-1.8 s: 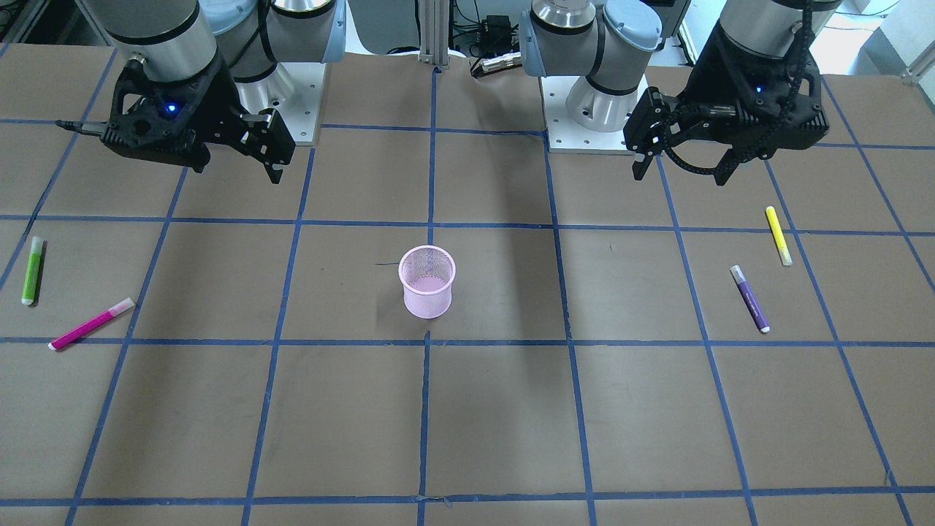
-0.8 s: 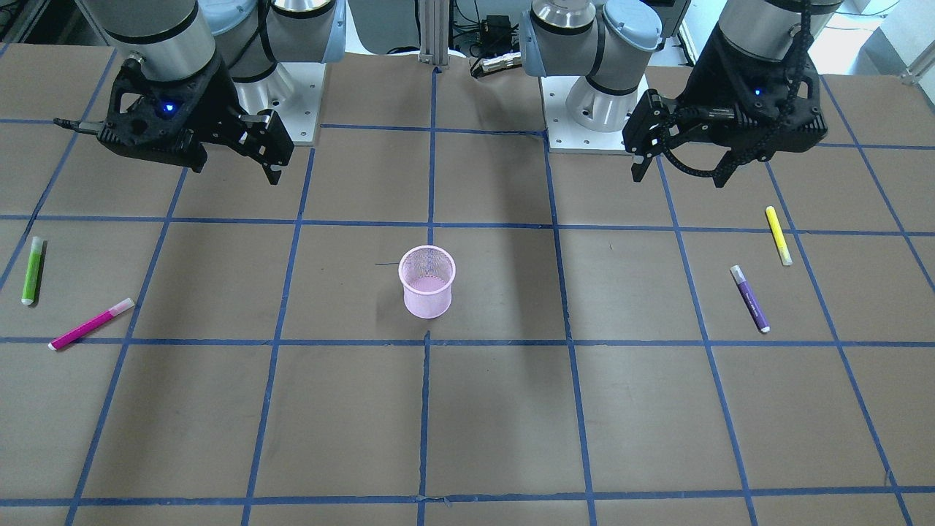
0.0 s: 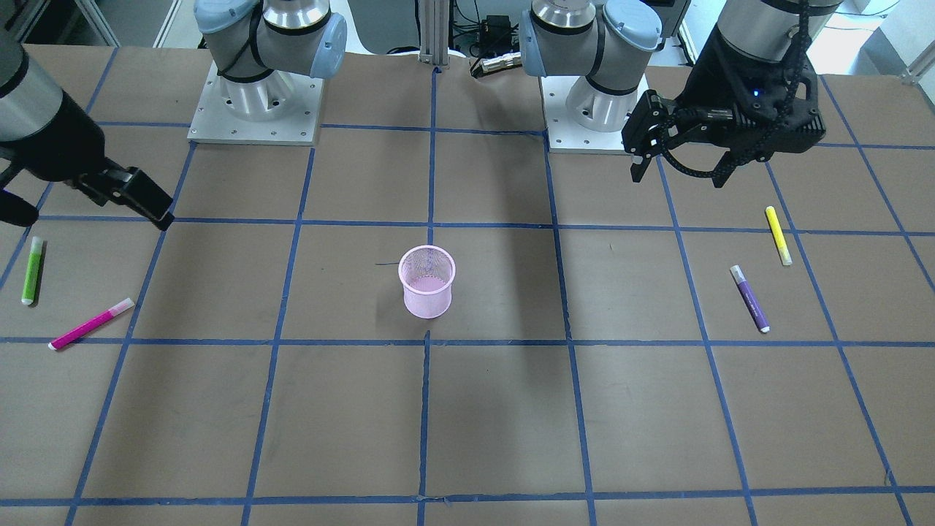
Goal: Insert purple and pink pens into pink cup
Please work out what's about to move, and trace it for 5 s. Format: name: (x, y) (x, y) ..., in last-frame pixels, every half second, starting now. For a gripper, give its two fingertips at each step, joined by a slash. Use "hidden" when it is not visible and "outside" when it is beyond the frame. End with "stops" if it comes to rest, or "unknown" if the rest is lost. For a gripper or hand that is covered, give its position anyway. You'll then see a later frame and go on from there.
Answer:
pink pen: (91, 324) (91, 324) (91, 324) (91, 324) (91, 324) (90, 324) (89, 323) (88, 323) (93, 324) (200, 322) (302, 315)
robot's left gripper: (710, 183)/(637, 178) (714, 185)/(643, 181) (736, 189)/(667, 187) (787, 198)/(728, 204) (792, 252)/(745, 262) (799, 286)/(754, 297) (787, 297)/(745, 305) (783, 301)/(742, 307) (778, 303)/(739, 309) (769, 304)/(737, 309) (758, 306)/(741, 309)
robot's right gripper: (169, 222)/(111, 200) (74, 267)/(29, 236) (26, 323)/outside (36, 351)/(7, 315) (69, 359)/(45, 323) (81, 356)/(57, 323) (75, 345)/(69, 337) (58, 347)/(54, 341) (72, 348)/(66, 342) (174, 351)/(167, 344) (296, 333)/(287, 327)

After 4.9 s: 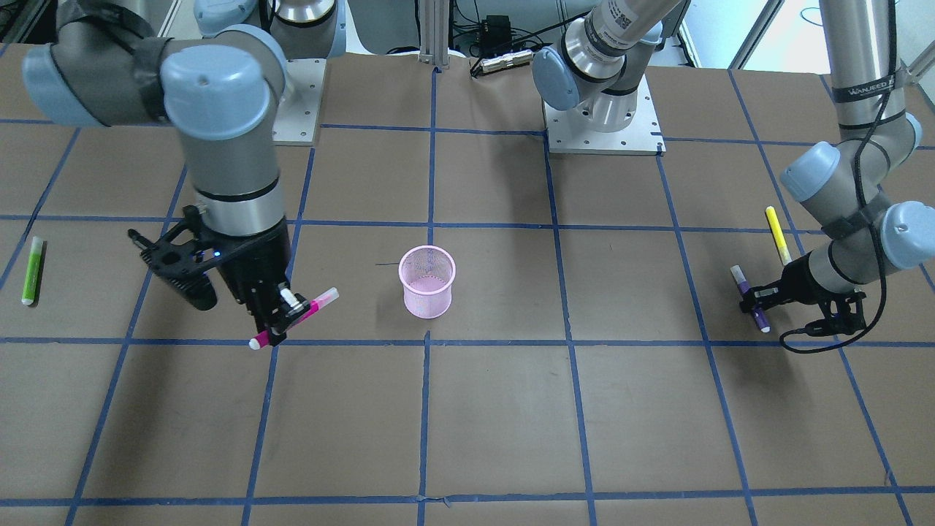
pink pen: (294, 319) (341, 301) (387, 284) (406, 278) (418, 275) (430, 273) (431, 282) stops
purple pen: (749, 298) (756, 300) (763, 302) (768, 302) (772, 301) (777, 301) (786, 307) (759, 318) (706, 320) (630, 304) (572, 286)
robot's left gripper: (760, 306)/(740, 309) (752, 307)/(745, 309) (763, 311)/(755, 313) (776, 311)/(768, 313) (778, 310)/(769, 312) (780, 310)/(771, 312) (794, 315)/(784, 317) (773, 323)/(763, 325) (711, 335)/(700, 338) (629, 312)/(617, 314) (554, 290)/(542, 290)
robot's right gripper: (277, 339)/(269, 332) (362, 306)/(353, 300) (385, 299)/(375, 293) (401, 304)/(392, 297) (414, 299)/(405, 292) (425, 289)/(415, 282) (447, 292)/(399, 262) (383, 286)/(326, 258) (283, 243)/(221, 217) (241, 216)/(172, 204) (260, 203)/(191, 198)

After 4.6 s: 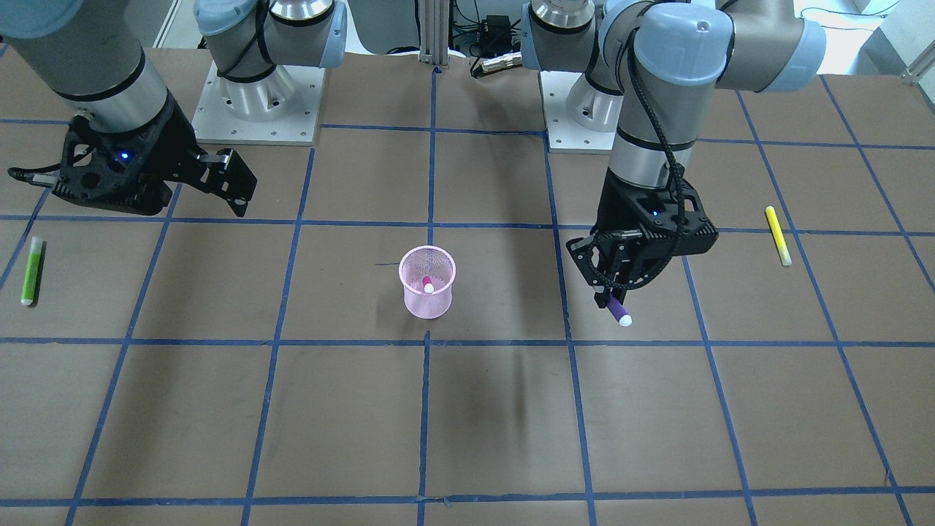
purple pen: (609, 300) (558, 281) (506, 263) (454, 245) (452, 264) (449, 269) (447, 273) (444, 277) (439, 280) (434, 283) (428, 286)
robot's left gripper: (612, 304)/(600, 305) (538, 283)/(525, 283) (471, 255)/(458, 254) (459, 261)/(447, 260) (457, 277)/(444, 276) (450, 290)/(439, 289) (446, 293)/(435, 293) (446, 295)/(435, 295) (458, 294)/(423, 293) (469, 289)/(411, 286) (488, 299)/(425, 298)
robot's right gripper: (243, 210)/(173, 201) (262, 205)/(193, 200) (264, 206)/(196, 202) (265, 205)/(197, 200) (269, 204)/(200, 200) (269, 203)/(200, 199) (269, 197)/(200, 194) (269, 198)/(200, 194) (268, 201)/(202, 196) (269, 197)/(202, 193) (260, 191)/(192, 185)

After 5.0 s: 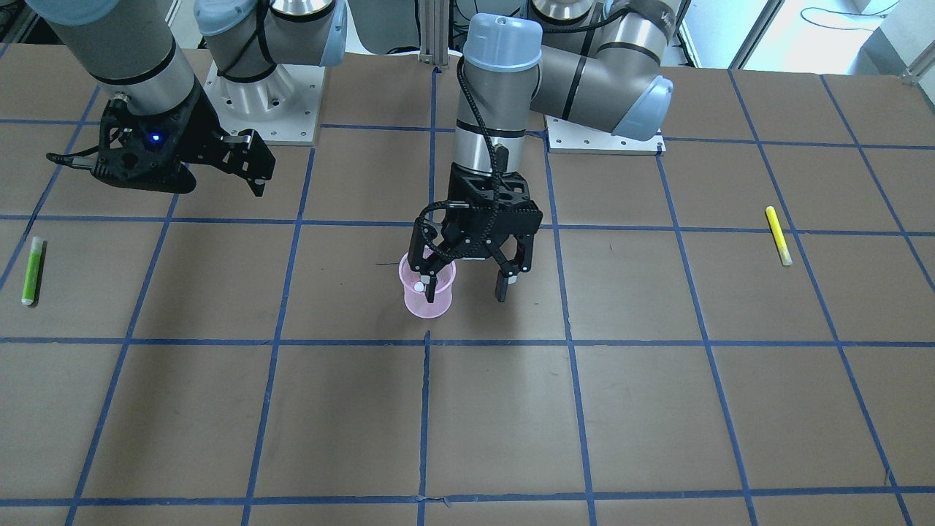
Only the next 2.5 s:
robot's left gripper: (495, 299)/(431, 299) (597, 290)/(528, 293) (669, 239)/(599, 245) (681, 206)/(609, 211) (683, 183)/(610, 185) (687, 190)/(613, 191)

